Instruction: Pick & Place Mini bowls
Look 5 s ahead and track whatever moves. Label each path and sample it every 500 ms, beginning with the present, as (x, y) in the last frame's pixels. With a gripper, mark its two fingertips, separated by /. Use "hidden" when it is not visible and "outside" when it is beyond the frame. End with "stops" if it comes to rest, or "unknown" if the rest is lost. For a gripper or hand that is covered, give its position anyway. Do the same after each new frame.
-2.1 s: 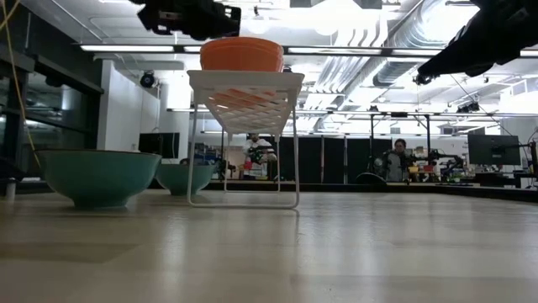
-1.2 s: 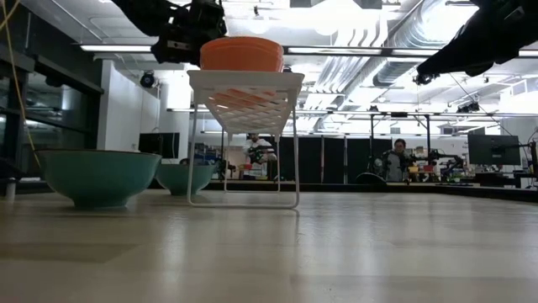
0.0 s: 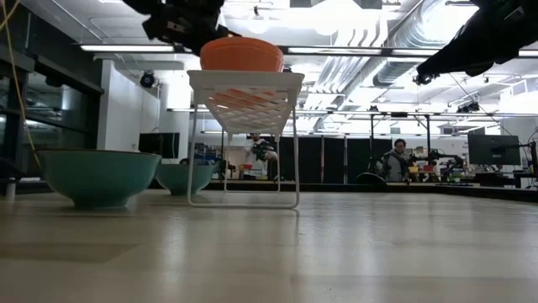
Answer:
red plastic bowl: (242, 58) (242, 58) (242, 58) (242, 58) (242, 58) (242, 58) (242, 58) (244, 58) (245, 57) (247, 56) (253, 55)
robot's left gripper: (242, 31)/(242, 31) (198, 38)/(198, 38) (177, 32)/(177, 32) (175, 43)/(175, 43) (177, 52)/(177, 52) (159, 72)/(159, 72) (125, 92)/(125, 92) (104, 121)/(98, 115) (97, 129)/(96, 119) (82, 139)/(79, 131) (87, 139)/(84, 130)
robot's right gripper: (419, 71)/(419, 71) (426, 63)/(426, 63) (432, 35)/(432, 35) (427, 66)/(427, 66) (423, 72)/(423, 72) (425, 95)/(425, 95) (420, 96)/(420, 96) stops

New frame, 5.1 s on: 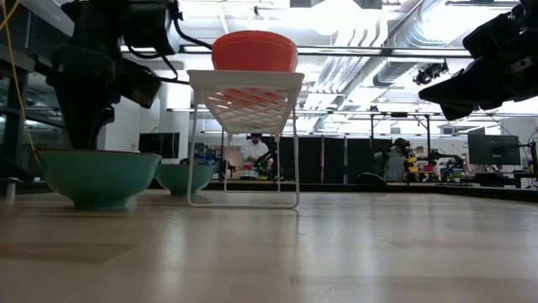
green ceramic bowl: (98, 178) (94, 174) (86, 171) (73, 166) (61, 161) (82, 116) (117, 66) (163, 25) (212, 28) (247, 36) hidden
red plastic bowl: (255, 55) (261, 54) (265, 54) stops
robot's left gripper: (84, 138)/(80, 130) (82, 142)/(78, 136) (69, 158)/(64, 156) (64, 153)/(64, 153) (72, 135)/(72, 135) (72, 114)/(72, 114) (120, 50)/(120, 50) (156, 16)/(156, 16) (209, 25)/(209, 25) (238, 35)/(238, 35) (239, 56)/(239, 56)

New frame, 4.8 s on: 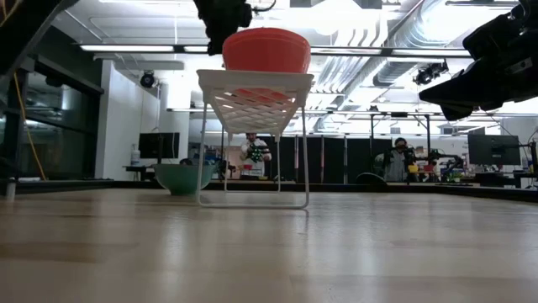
robot's left gripper: (238, 48)/(238, 48) (244, 64)/(245, 64) (241, 63)/(241, 63) (243, 59)/(243, 59) (241, 75)/(241, 75) (241, 75)/(241, 75) (243, 75)/(243, 74) (247, 73)/(248, 72) (249, 82)/(250, 82) stops

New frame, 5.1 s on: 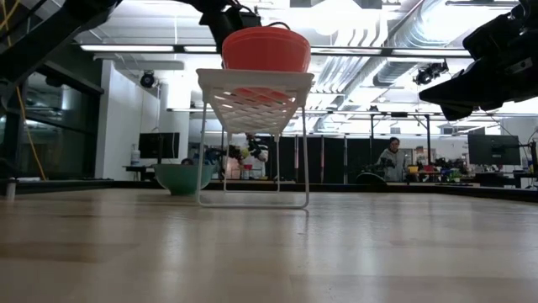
robot's left gripper: (250, 83)/(252, 79) (240, 79)/(240, 78) (233, 78)/(233, 78) (239, 57)/(239, 57) (247, 59)/(247, 59) (245, 62)/(245, 62) (245, 71)/(245, 71) (245, 82)/(245, 82) (247, 65)/(247, 65) (267, 64)/(267, 64) (267, 70)/(267, 70)

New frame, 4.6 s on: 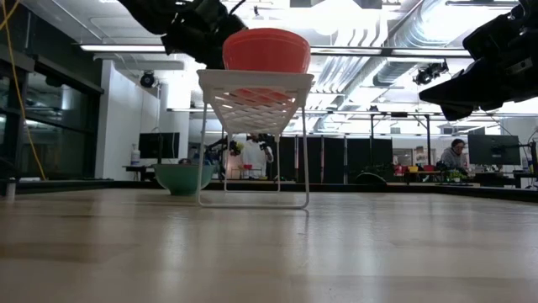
robot's left gripper: (268, 66)/(268, 66) (268, 70)/(268, 70) (275, 53)/(275, 53) (276, 48)/(276, 48) (283, 60)/(283, 60) (278, 66)/(278, 66) (280, 63)/(280, 63) (279, 71)/(279, 71) (245, 60)/(245, 60) (195, 82)/(195, 82) (159, 120)/(159, 120)

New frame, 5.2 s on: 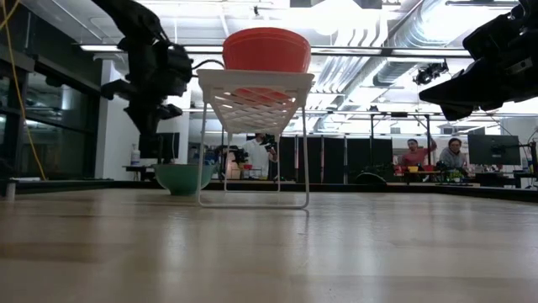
green ceramic bowl: (184, 178) (184, 178) (184, 178) (184, 178) (184, 178) (184, 178) (184, 178) (184, 178) (184, 178) (182, 178) (172, 173)
robot's left gripper: (151, 126)/(151, 126) (159, 134)/(159, 134) (163, 134)/(162, 134) (157, 147)/(159, 146) (161, 151)/(165, 149) (166, 154)/(172, 151) (166, 161)/(171, 158) (168, 160)/(173, 158) (168, 162)/(174, 159) (169, 164)/(171, 163) (167, 161)/(167, 161)

